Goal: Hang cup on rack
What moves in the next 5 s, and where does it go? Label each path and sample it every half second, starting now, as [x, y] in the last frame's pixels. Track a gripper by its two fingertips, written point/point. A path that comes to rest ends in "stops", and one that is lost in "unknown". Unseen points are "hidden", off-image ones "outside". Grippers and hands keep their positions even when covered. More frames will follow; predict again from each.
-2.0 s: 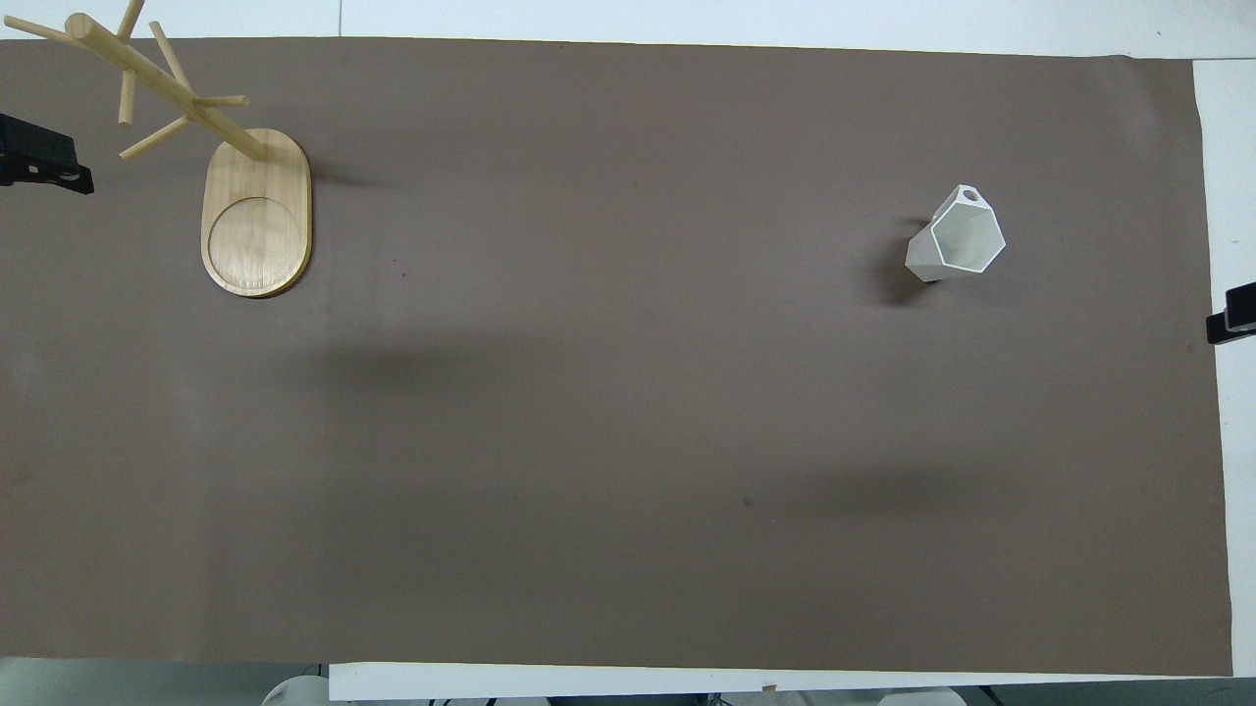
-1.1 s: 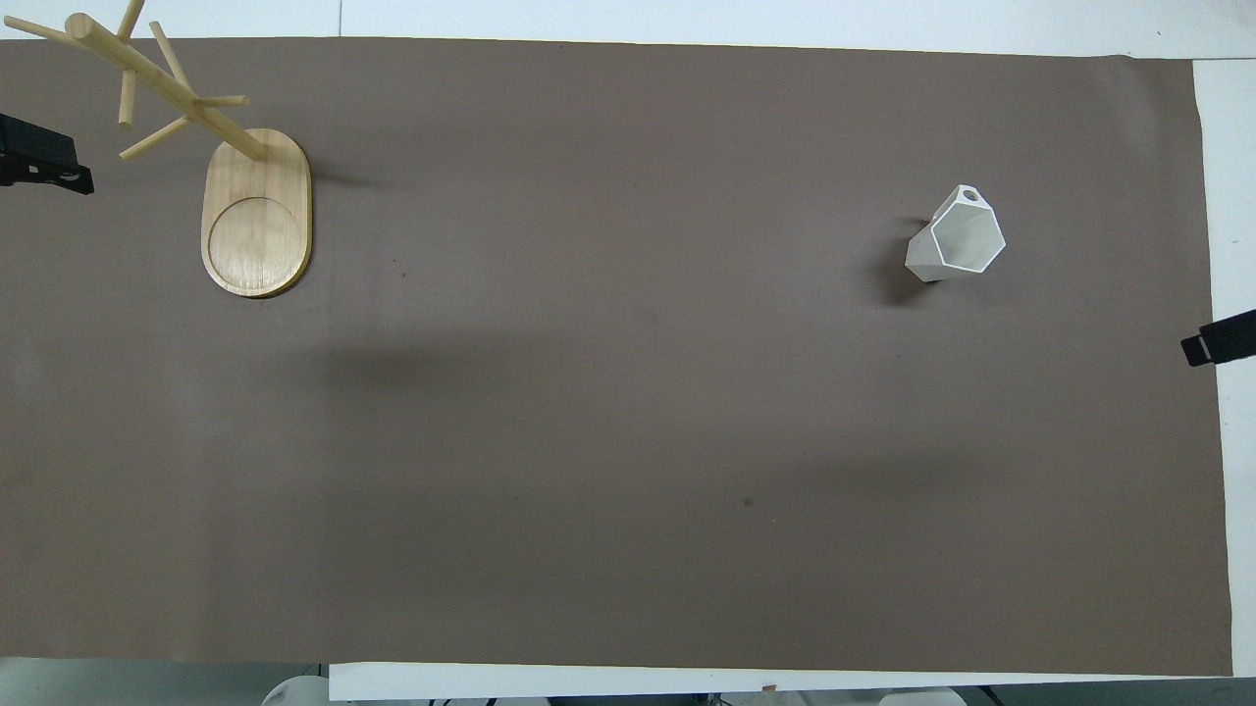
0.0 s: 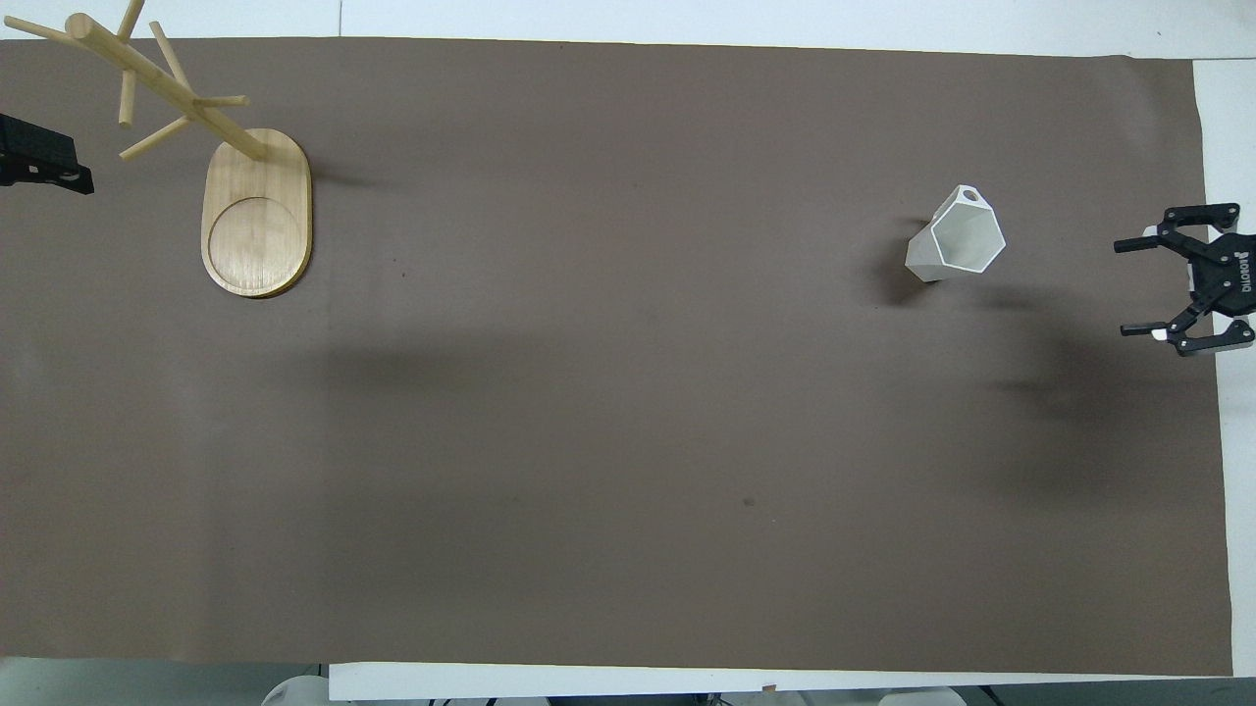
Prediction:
white hexagonal cup: [956, 235] [956, 235] [956, 235] [956, 235] [954, 235] [952, 237] [950, 239] [937, 241] [895, 238] [747, 220] [642, 223]
robot's left gripper: [76, 176]/outside [76, 176]/outside [85, 176]/outside [89, 176]/outside [84, 168]/outside [76, 134]/outside [98, 209]/outside [95, 239]/outside [95, 239]/outside [233, 210]/[135, 244] [518, 235]/[432, 277]
robot's right gripper: [1118, 249]/[1125, 326] [1038, 261]/[1044, 331] [1013, 241]/[1014, 311] [984, 226]/[981, 295] [958, 222]/[955, 290] [946, 219]/[941, 286] [935, 224]/[932, 291] [910, 227]/[909, 293] [874, 227]/[877, 282] [704, 209]/[707, 266] [601, 207]/[597, 267]

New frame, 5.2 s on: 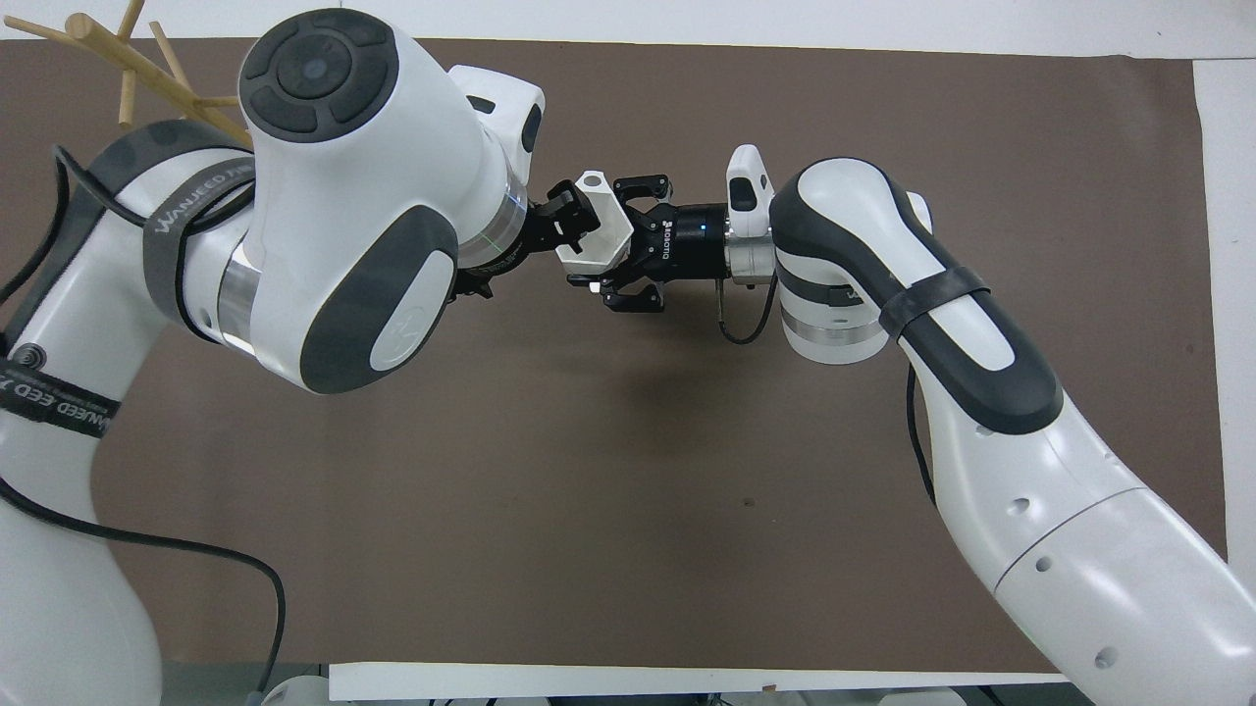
white hexagonal cup: [595, 224] [593, 220] [591, 220] [584, 223] [563, 210] [506, 169] [411, 107] [339, 111] [306, 121] [279, 131] [255, 138]
robot's left gripper: [568, 239]/[486, 281] [575, 238]/[508, 272] [574, 227]/[515, 259] [549, 241]/[545, 244] [537, 233]/[534, 235] [472, 179]/[468, 182] [381, 137]/[378, 140] [312, 143]/[310, 146] [266, 151]/[264, 155] [249, 160]/[247, 163] [227, 168]/[225, 171]
robot's right gripper: [576, 216]/[570, 276] [576, 212]/[569, 272] [576, 212]/[569, 271] [571, 214]/[564, 273] [586, 199]/[577, 274] [702, 171]/[698, 253] [907, 199]/[897, 276] [1067, 195]/[1029, 264] [1193, 238]/[1109, 291] outside/[1169, 323] outside/[1153, 327]

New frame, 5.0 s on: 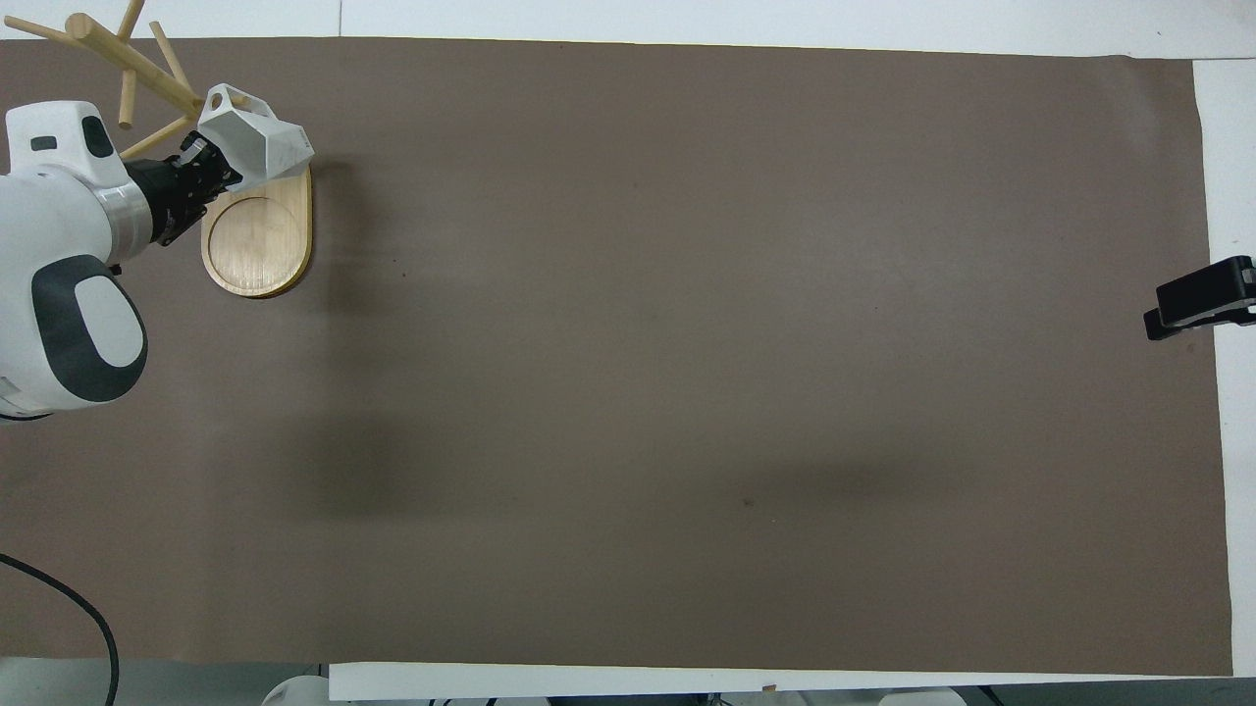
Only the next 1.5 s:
robot's left gripper: [228, 169]/[226, 171] [240, 174]/[218, 210] [168, 227]/[96, 278] [98, 261]/outside

